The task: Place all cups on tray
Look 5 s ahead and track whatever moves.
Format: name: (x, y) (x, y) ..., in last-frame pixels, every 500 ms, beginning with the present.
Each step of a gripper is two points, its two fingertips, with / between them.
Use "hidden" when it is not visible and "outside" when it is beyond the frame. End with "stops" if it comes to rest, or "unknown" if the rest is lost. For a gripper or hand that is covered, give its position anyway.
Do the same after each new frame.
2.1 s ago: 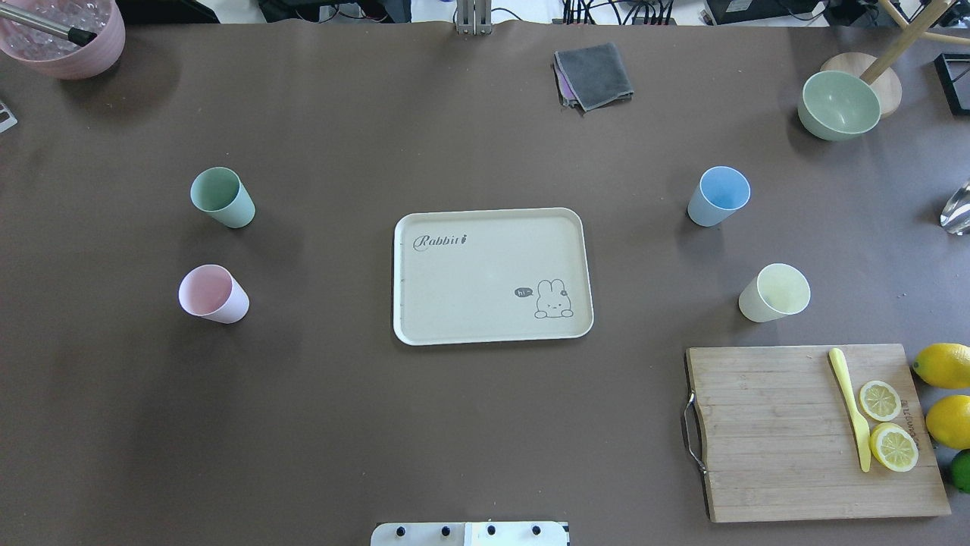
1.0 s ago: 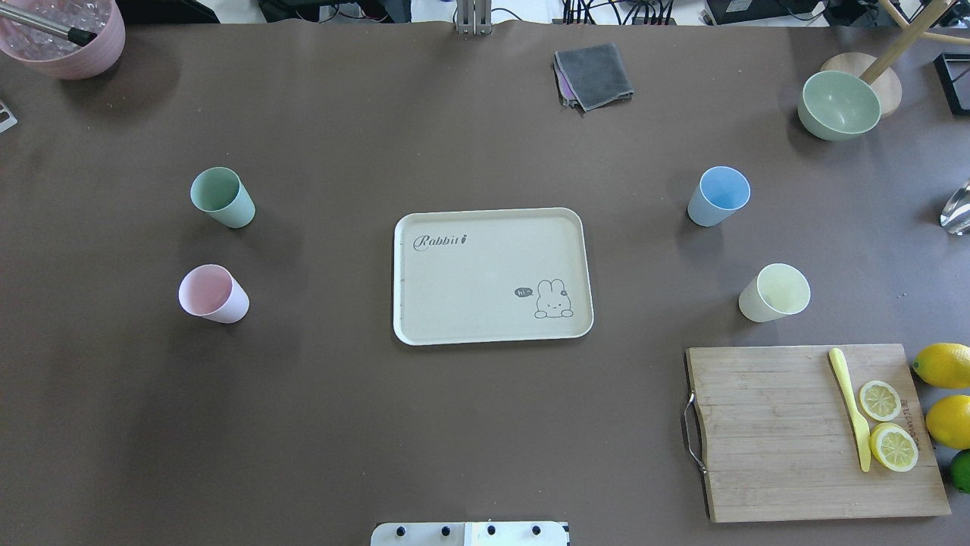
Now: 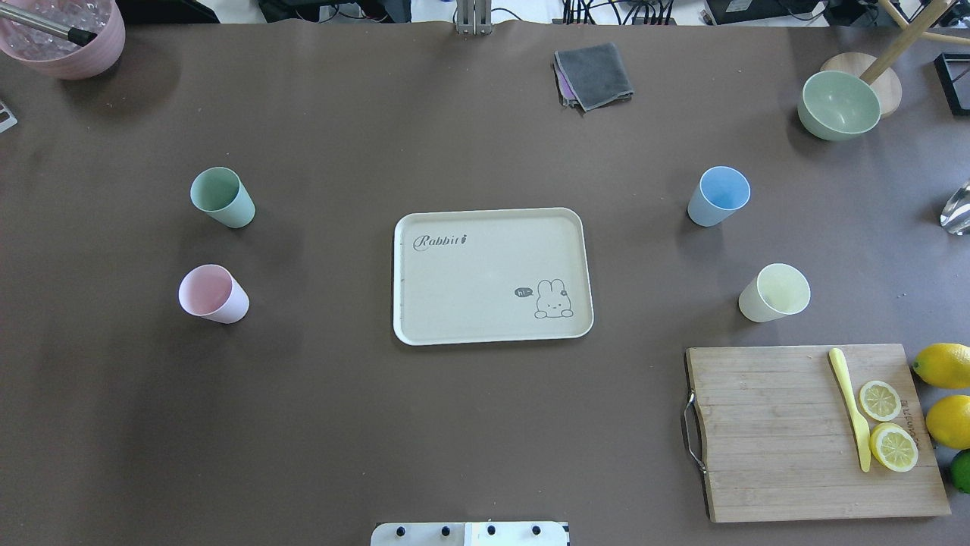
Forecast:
robot's left gripper: outside outside outside outside outside outside outside outside/(40, 160) (0, 166)/(57, 159) stops
robot's right gripper: outside outside outside outside outside outside outside (917, 190)/outside (800, 216)/(857, 224) (768, 248)/(825, 253) (783, 278)/(838, 282)

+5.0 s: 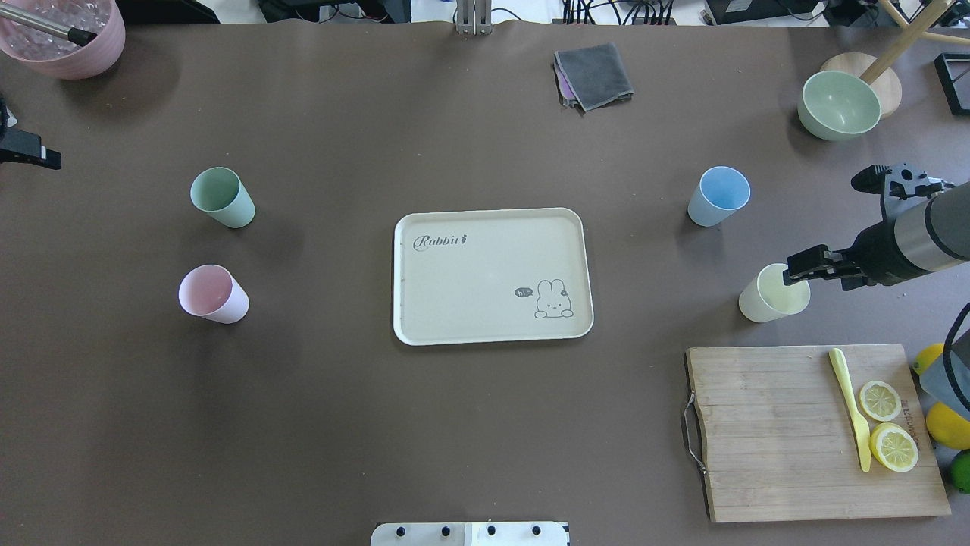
pale yellow cup: (774, 293) (773, 293) (762, 291) (722, 259) (700, 235) (682, 220) (661, 211) (632, 223) (602, 248) (559, 278) (539, 283)
pink cup: (214, 294) (214, 294) (214, 294) (214, 294) (214, 294) (214, 294) (214, 294) (220, 292) (292, 247) (355, 218) (393, 234)
robot's left gripper: outside/(56, 161) outside/(56, 162) (4, 166)/(61, 160) (60, 183)/(114, 174) (133, 246)/(186, 239) (148, 290)/(199, 288) (164, 300)/(199, 299) (197, 294)/(199, 294) (272, 249)/(273, 249) (338, 215)/(340, 215) (372, 234)/(374, 234)
robot's right gripper: (783, 278)/(838, 282) (783, 292)/(822, 294) (778, 290)/(780, 290) (739, 261)/(741, 261) (717, 237)/(719, 237) (700, 224)/(702, 225) (679, 217)/(681, 217) (651, 228)/(653, 229) (620, 250)/(621, 250) (582, 289)/(584, 289) (552, 281)/(554, 281)

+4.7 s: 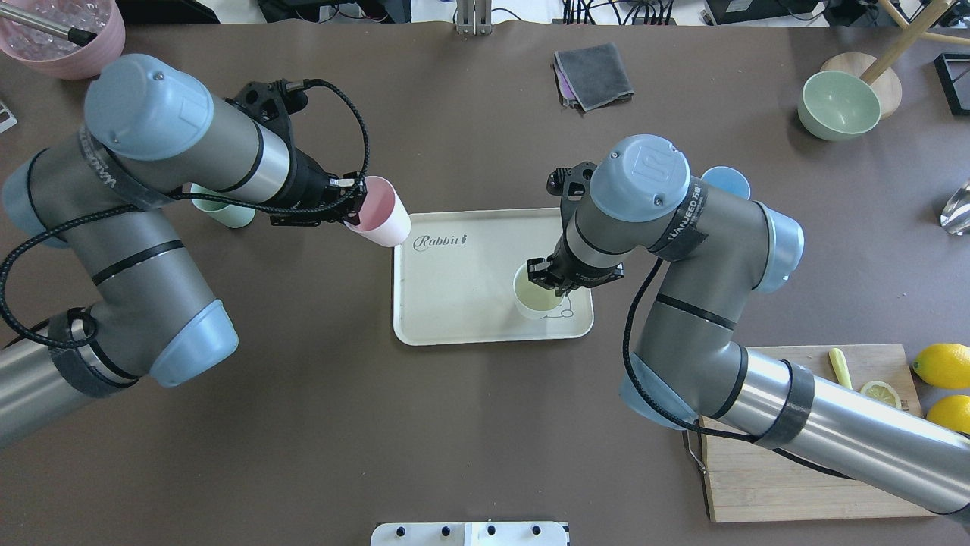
pale yellow cup: (540, 290) (538, 278) (537, 270) stops
pink cup: (376, 211) (405, 252) (430, 287) (442, 308) (435, 300) stops
blue cup: (718, 196) hidden hidden (718, 196) (718, 196) (718, 196) (718, 196) (717, 194) (704, 181) (670, 152) (640, 154)
robot's left gripper: (352, 218)/(354, 217) (386, 253)/(388, 252) (410, 301)/(412, 300) (423, 316)/(425, 315) (414, 303)/(416, 302) (392, 301)/(436, 292) (382, 288)/(439, 277) (360, 246)/(419, 237) (265, 167)/(325, 169) (186, 140)/(243, 151) (157, 150)/(210, 162)
robot's right gripper: (561, 290)/(563, 290) (555, 271)/(558, 271) (555, 235)/(594, 239) (607, 182)/(666, 193) (679, 153)/(739, 161) (717, 166)/(774, 168) (725, 193)/(774, 193) (731, 202)/(739, 202) (716, 180)/(718, 180) (686, 154)/(688, 154) (651, 161)/(653, 161)

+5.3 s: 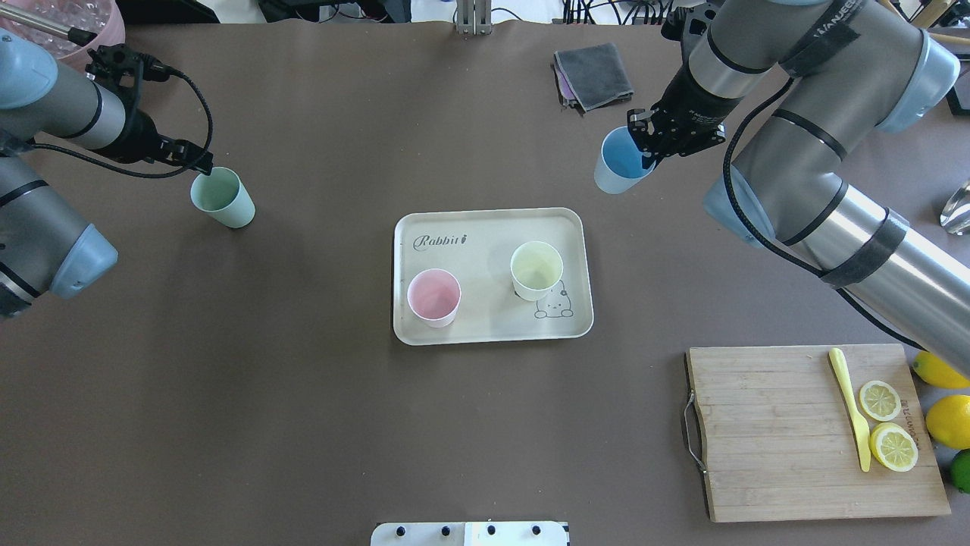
blue cup: (624, 159) (609, 174) (590, 185) (570, 203) (554, 218) stops
green cup: (223, 197) (223, 197) (224, 198) (235, 182) (266, 171) (339, 190) (402, 213) (420, 229) (428, 236) stops
robot's left gripper: (156, 157)/(208, 169) (171, 175)/(217, 183) (203, 195)/(206, 195) (214, 185)/(216, 185) (232, 155)/(234, 155) (301, 159)/(303, 159) (381, 213)/(383, 213) (400, 230)/(402, 229) (408, 235)/(410, 235) (398, 231)/(431, 229) (348, 196)/(406, 192)
robot's right gripper: (643, 166)/(645, 166) (628, 179)/(630, 179) (608, 190)/(610, 190) (588, 211)/(590, 212) (570, 220)/(572, 220) (549, 192)/(585, 196) (588, 137)/(644, 147) (648, 105)/(706, 111) (695, 98)/(751, 98) (753, 81)/(813, 82) (848, 93)/(913, 93)

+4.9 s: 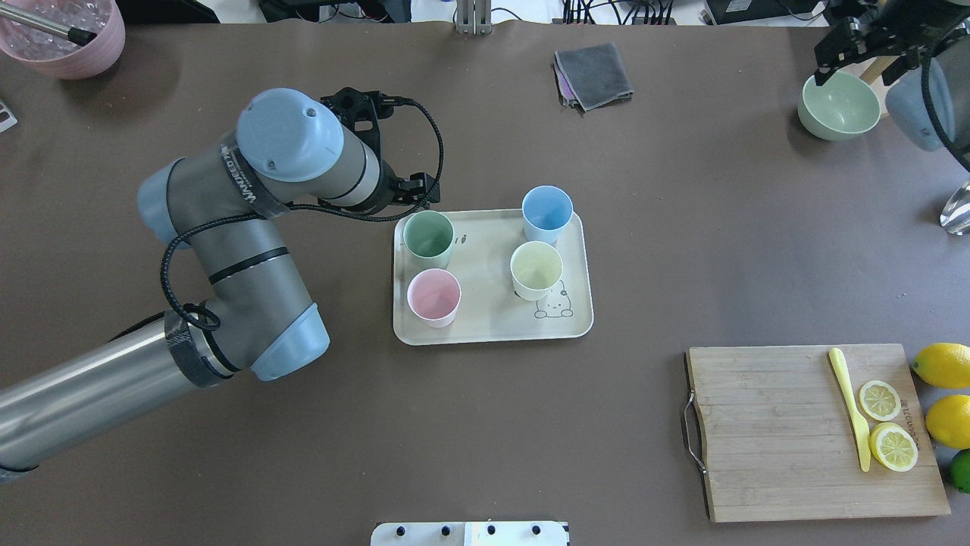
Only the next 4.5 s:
robot's left gripper: (368, 206)/(425, 202) (261, 151)/(321, 153) (89, 99)/(154, 107) outside outside outside outside outside outside outside
robot's right gripper: (817, 83)/(880, 82) (927, 118)/outside outside outside outside outside outside outside outside outside

